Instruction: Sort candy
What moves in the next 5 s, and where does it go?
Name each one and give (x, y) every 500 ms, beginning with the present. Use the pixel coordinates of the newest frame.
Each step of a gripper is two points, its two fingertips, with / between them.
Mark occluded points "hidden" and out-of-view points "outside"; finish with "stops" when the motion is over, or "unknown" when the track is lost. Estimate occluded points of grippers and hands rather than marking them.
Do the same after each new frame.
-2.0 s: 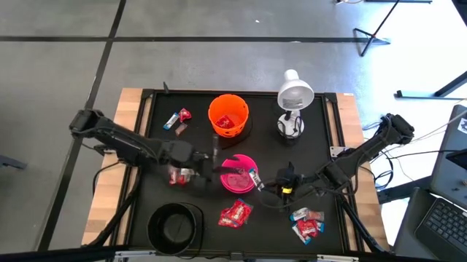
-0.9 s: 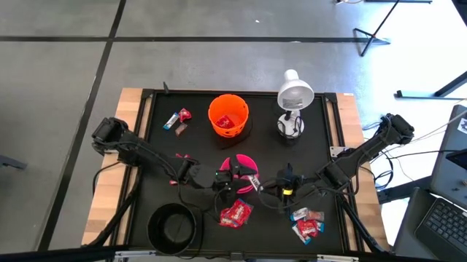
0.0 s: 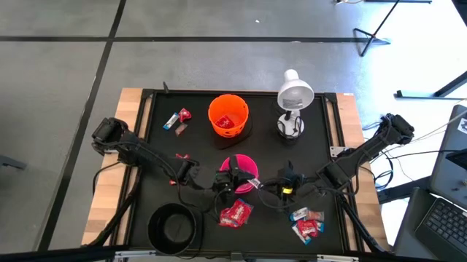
blue and white candy bar: (253, 181) (248, 176) (201, 199) (177, 213) (177, 221) (177, 230) stops
left gripper: (255, 177)/(252, 180) (245, 171)/(243, 175) (193, 192)/(190, 196) (173, 209)/(170, 212) (181, 189)/(176, 194) (188, 169)/(183, 176) (188, 164)/(182, 173) (192, 168)/(188, 178) (192, 169)/(188, 179) (192, 171)/(189, 178) (194, 173)/(191, 178)
right gripper: (260, 183)/(259, 189) (269, 178)/(269, 188) (271, 178)/(271, 188) (272, 177)/(272, 187) (272, 176)/(273, 186) (273, 176)/(273, 186) (276, 172)/(276, 183) stops

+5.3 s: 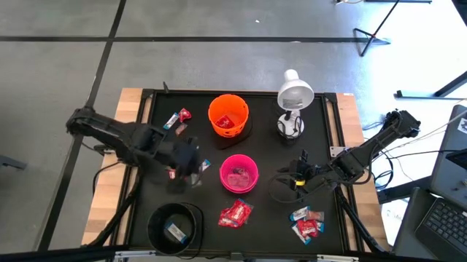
brown candy in clear wrapper: (196, 179) (209, 183) (230, 176) (238, 172) stops
brown candy in clear wrapper: (181, 129) (181, 129) (181, 129) hidden hidden (181, 129) hidden hidden (187, 127) (207, 131) (236, 164)
left gripper: (196, 174)/(193, 178) (209, 176)/(206, 180) (231, 167)/(227, 171) (235, 157)/(229, 163) (209, 135)/(203, 143) (187, 125)/(182, 134) (184, 124)/(179, 132) (183, 126)/(180, 131) (186, 125)/(184, 129) (205, 129)/(203, 133) (232, 161)/(229, 165)

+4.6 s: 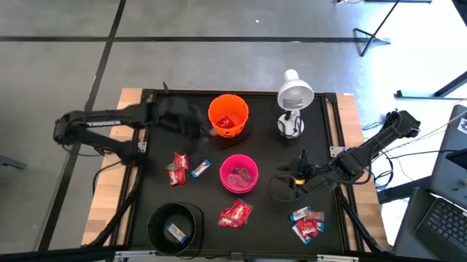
blue and white candy bar: (201, 168) (201, 168) (201, 168) (201, 168) hidden (201, 168) (201, 166) (202, 166) (198, 179) (177, 218) (179, 230)
brown candy in clear wrapper: (212, 132) (242, 172) (239, 174) stops
left gripper: (209, 130)/(207, 134) (237, 169)/(235, 172) (235, 160)/(231, 169) (212, 155)/(207, 165) (205, 162)/(199, 170) (204, 165)/(198, 172) (204, 163)/(200, 169) (203, 162)/(200, 167) (196, 174)/(192, 177) (176, 207)/(169, 211) (177, 196)/(167, 203)

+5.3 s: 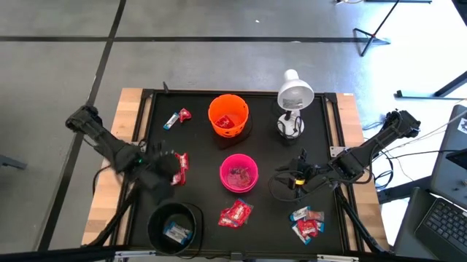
blue and white candy bar: (171, 121) hidden (171, 121) (171, 121) hidden hidden hidden (182, 155) (178, 213) (171, 221) (173, 228)
left gripper: (177, 178)/(169, 185) (188, 127)/(180, 133) (176, 115)/(178, 123) (169, 117)/(175, 124) (169, 119)/(174, 123) (171, 129)/(173, 132) (173, 144)/(174, 147) (176, 159)/(174, 162) (171, 214)/(169, 218) (171, 217)/(163, 223) (176, 204)/(168, 211)

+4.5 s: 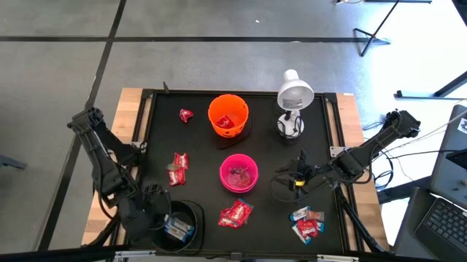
red candy packet: (181, 161) (181, 161) hidden (181, 161) (181, 161) (181, 161) hidden (207, 130) (226, 103) (230, 103) (233, 117)
left gripper: (171, 217)/(163, 223) (176, 204)/(168, 211) (191, 168)/(184, 177) (189, 157)/(183, 166) (186, 158)/(181, 165) (185, 159)/(181, 163) (190, 150)/(188, 154) (207, 125)/(205, 129) (225, 97)/(222, 101) (229, 99)/(226, 103) (230, 97)/(223, 104)

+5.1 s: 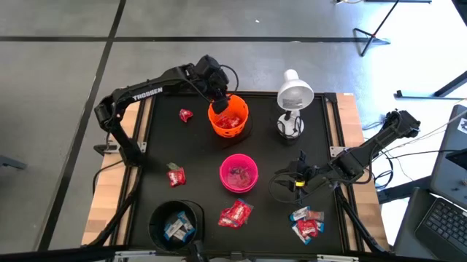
red candy packet: (185, 115) (185, 115) (185, 115) (185, 115) (185, 115) hidden (182, 122) (193, 114) (207, 104) (223, 106) (231, 103)
left gripper: (230, 97)/(222, 104) (213, 91)/(205, 99) (199, 96)/(190, 103) (191, 110)/(182, 116) (188, 114)/(181, 119) (186, 117)/(182, 120) (185, 118)/(181, 121) (193, 111)/(191, 114) (204, 102)/(203, 105) (221, 103)/(220, 107) (230, 101)/(228, 105)

